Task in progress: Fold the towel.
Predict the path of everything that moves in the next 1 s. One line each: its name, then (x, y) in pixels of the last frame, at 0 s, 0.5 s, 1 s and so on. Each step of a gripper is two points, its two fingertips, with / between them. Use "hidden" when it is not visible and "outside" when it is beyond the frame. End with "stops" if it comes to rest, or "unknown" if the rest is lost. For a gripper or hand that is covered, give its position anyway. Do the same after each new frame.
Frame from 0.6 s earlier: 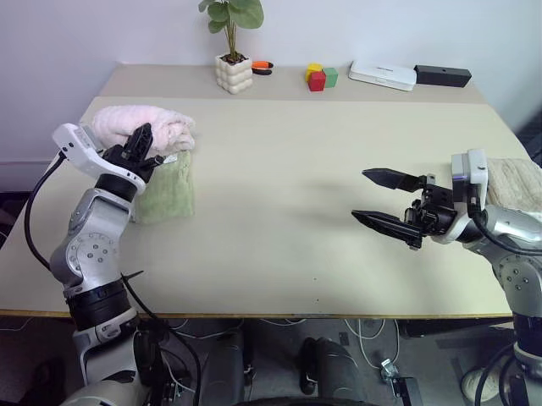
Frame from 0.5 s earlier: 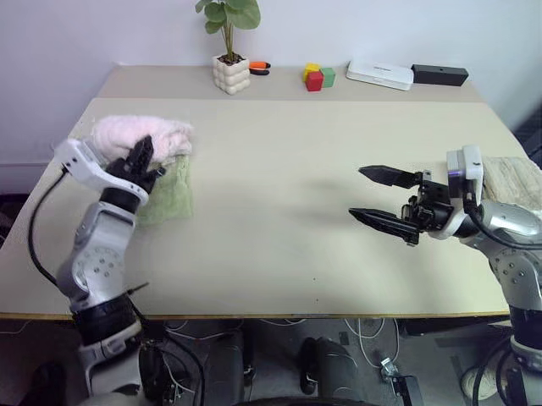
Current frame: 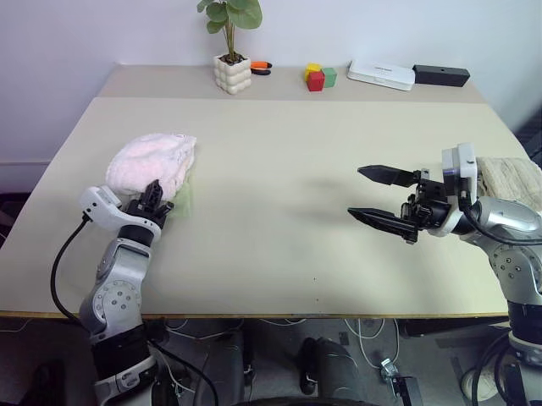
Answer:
left gripper: (158, 179)/(152, 184) (214, 188)/(190, 200) (268, 184)/(241, 168)
right gripper: (357, 170)/(347, 210) (357, 168)/(346, 208) (378, 159)/(367, 199)

